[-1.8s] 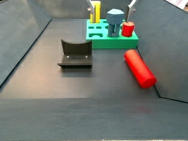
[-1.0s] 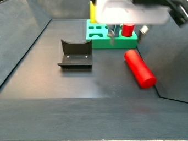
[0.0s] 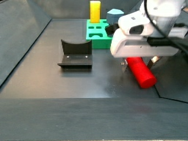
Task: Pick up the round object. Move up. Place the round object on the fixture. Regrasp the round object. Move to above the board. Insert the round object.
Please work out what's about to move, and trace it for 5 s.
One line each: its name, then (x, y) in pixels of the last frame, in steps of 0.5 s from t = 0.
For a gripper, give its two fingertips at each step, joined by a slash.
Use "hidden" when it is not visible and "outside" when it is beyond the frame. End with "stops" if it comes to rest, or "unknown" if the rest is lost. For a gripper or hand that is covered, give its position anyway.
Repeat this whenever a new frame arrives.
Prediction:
long red cylinder: (140, 69) (140, 69) (138, 69) (136, 69) (139, 61) (142, 52) (145, 43) (151, 27) (142, 22) (124, 25) (107, 24)
gripper: (125, 71)/(146, 70) (123, 74)/(144, 73) (128, 74)/(138, 73) (128, 73)/(137, 73) (129, 69)/(138, 69) (132, 60)/(142, 60) (135, 48)/(146, 48) (141, 31)/(153, 31) (130, 30)/(142, 31) (114, 33)/(125, 33) (100, 34)/(111, 35)

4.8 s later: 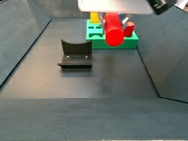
long red cylinder: (113, 27) (99, 19) (85, 12) (77, 12) (75, 17) (75, 30) (75, 43) stops
gripper: (105, 34)/(116, 35) (91, 27)/(102, 28) (78, 15)/(90, 16) (69, 13)/(80, 14) (70, 19)/(81, 19) (71, 39)/(81, 39) (71, 47)/(80, 47) (65, 47)/(86, 46) (62, 33)/(84, 32) (59, 13)/(83, 12) outside

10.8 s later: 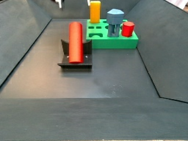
long red cylinder: (76, 43) (76, 43) (77, 43) (72, 31) (65, 17) (60, 4) (60, 0) hidden hidden (105, 0) (109, 3)
gripper: (64, 9)/(88, 8) (66, 26)/(87, 24) (71, 36)/(83, 35) (67, 26)/(77, 25) (60, 9)/(71, 8) outside outside outside outside outside outside

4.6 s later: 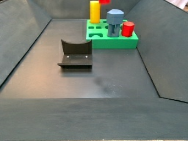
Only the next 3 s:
long red cylinder: (105, 0) (110, 4) (111, 11) (112, 12) (113, 12) (112, 15) (111, 18)
gripper: outside outside outside (109, 0)/(117, 1) (110, 2)/(118, 2) (108, 3)/(116, 3) (107, 12)/(115, 12)

